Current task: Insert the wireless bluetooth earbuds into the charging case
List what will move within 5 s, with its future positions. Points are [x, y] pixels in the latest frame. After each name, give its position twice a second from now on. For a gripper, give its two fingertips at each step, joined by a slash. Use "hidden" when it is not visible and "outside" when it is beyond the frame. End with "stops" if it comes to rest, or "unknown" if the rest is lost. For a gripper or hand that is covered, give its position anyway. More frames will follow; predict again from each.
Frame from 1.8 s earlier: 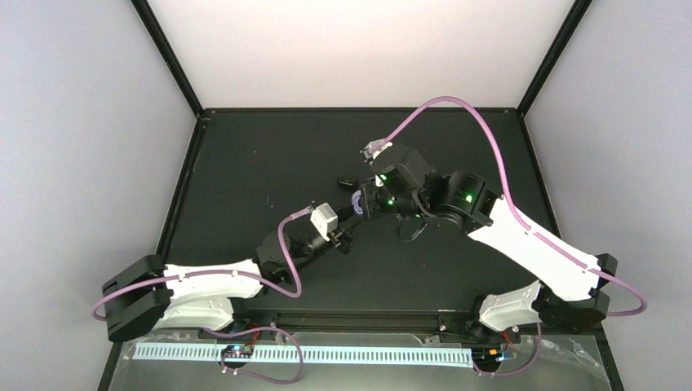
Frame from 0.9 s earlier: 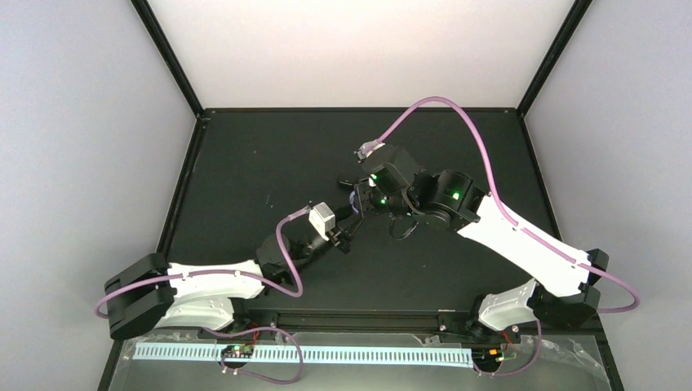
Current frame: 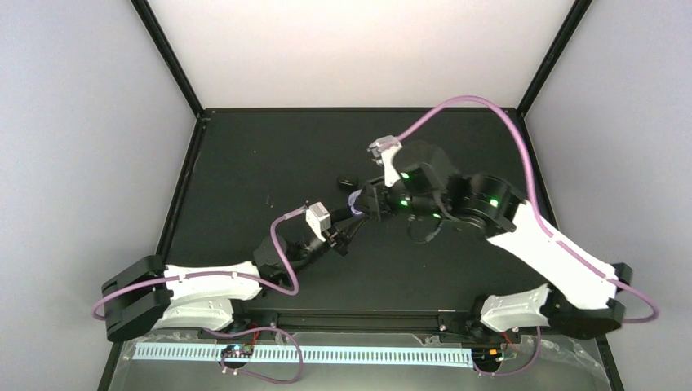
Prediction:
lavender charging case: [360, 201] [364, 229] [365, 239] [365, 243] [366, 245] stops
shiny purple earbud: hidden [365, 232] [367, 237] [369, 241] [368, 242] stops
left gripper: [357, 208]/[363, 218] [359, 233]/[363, 244] [361, 240]/[364, 253] [362, 244]/[364, 258] [363, 246]/[364, 260] stops
right gripper: [358, 199]/[360, 207] [373, 219]/[373, 232] [375, 237]/[375, 244] [377, 241]/[376, 253] [373, 243]/[372, 253] stops

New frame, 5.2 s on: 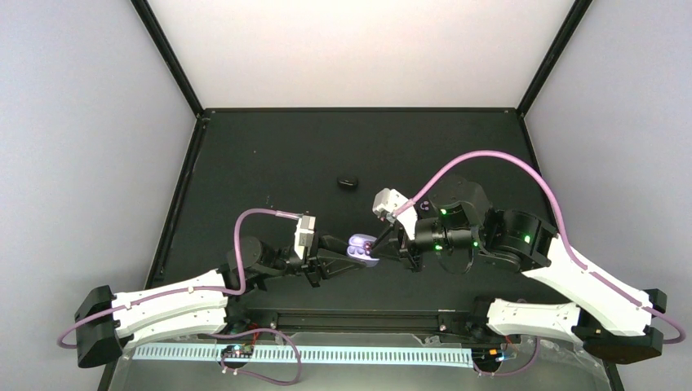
shiny purple earbud: [368, 247] [367, 248] [365, 248] [362, 247] [359, 246] [358, 246] [359, 246] [358, 247] [358, 248] [356, 250] [355, 256]
right gripper: [369, 246]/[371, 254] [368, 247]/[369, 255] [367, 247]/[368, 256] [363, 246]/[364, 255] [360, 245]/[361, 255] [359, 246]/[360, 255] [360, 246]/[360, 256] [359, 247]/[359, 255] [359, 248]/[359, 255] [358, 250]/[359, 257] [357, 256]/[359, 262]

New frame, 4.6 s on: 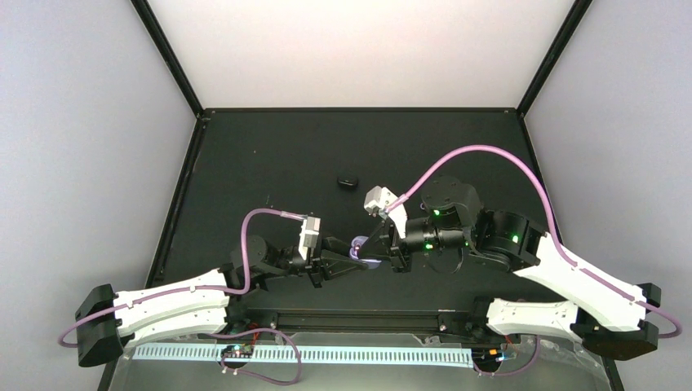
left gripper: [362, 253]/[363, 267] [360, 255]/[359, 269] [358, 258]/[357, 273] [359, 262]/[357, 277] [359, 265]/[358, 280] [359, 264]/[358, 280] [360, 264]/[359, 279] [361, 260]/[362, 275] [363, 253]/[366, 265] [364, 249]/[367, 262] [364, 247]/[368, 259]
right gripper: [358, 251]/[359, 257] [357, 257]/[360, 264] [356, 262]/[358, 268] [354, 263]/[356, 269] [354, 264]/[355, 270] [355, 263]/[356, 270] [357, 261]/[358, 270] [365, 249]/[362, 264] [373, 230]/[366, 253] [365, 235]/[365, 249] [360, 238]/[364, 247]

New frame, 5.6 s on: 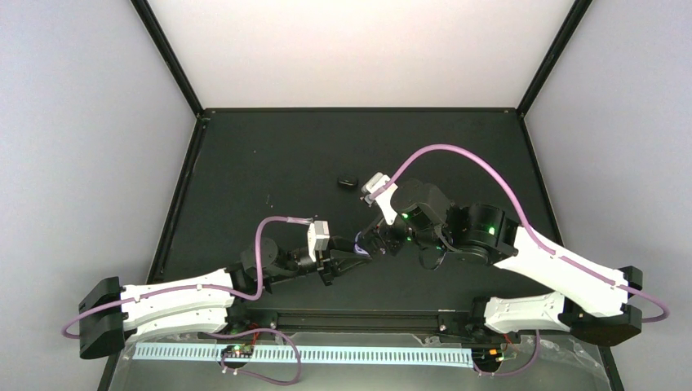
lavender charging case: [369, 244] [365, 238] [360, 229] [361, 230] [361, 231] [361, 232] [361, 233] [361, 235] [361, 237] [352, 230] [340, 224]
left gripper: [364, 246]/[368, 259] [361, 241]/[366, 252] [357, 233]/[362, 243] [357, 235]/[363, 244] [358, 236]/[363, 245] [358, 236]/[363, 246] [358, 237]/[363, 247] [358, 238]/[363, 249] [358, 240]/[361, 252] [349, 234]/[353, 245] [337, 229]/[342, 238]
right gripper: [359, 238]/[363, 247] [363, 232]/[364, 241] [365, 224]/[362, 232] [364, 224]/[363, 232] [363, 224]/[363, 232] [363, 224]/[363, 233] [362, 225]/[362, 233] [367, 227]/[365, 233] [368, 231]/[368, 237] [401, 207]/[405, 219] [449, 191]/[454, 203]

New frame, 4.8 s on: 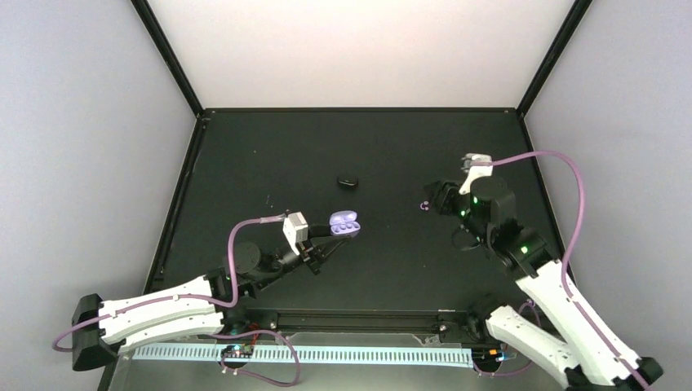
shiny purple earbud: hidden hidden hidden hidden hidden hidden [500, 269] [476, 245] [466, 237] stops
left gripper: [342, 229]/[347, 239] [329, 229]/[334, 238] [330, 231]/[335, 240] [330, 232]/[335, 241] [331, 234]/[336, 242] [334, 235]/[340, 243] [336, 235]/[342, 244] [333, 235]/[338, 244] [329, 235]/[334, 243] [332, 236]/[337, 245] [338, 237]/[343, 247]
right gripper: [425, 189]/[431, 205] [485, 194]/[489, 199] [527, 213]/[535, 212] [551, 222]/[558, 223] [559, 227]/[565, 229] [549, 221]/[556, 222] [529, 210]/[537, 210] [492, 210]/[494, 222] [474, 217]/[479, 234] [465, 216]/[473, 231] [457, 214]/[467, 225]

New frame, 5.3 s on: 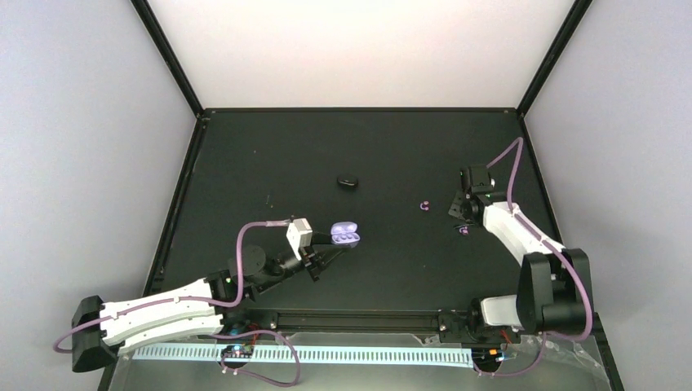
right gripper: [451, 212]/[463, 221] [450, 217]/[462, 227] [447, 217]/[455, 228] [439, 214]/[446, 226] [421, 207]/[422, 219] [415, 193]/[414, 206] [409, 189]/[410, 201] [412, 190]/[414, 202] [415, 191]/[418, 203] [418, 192]/[422, 204] [419, 192]/[425, 204]

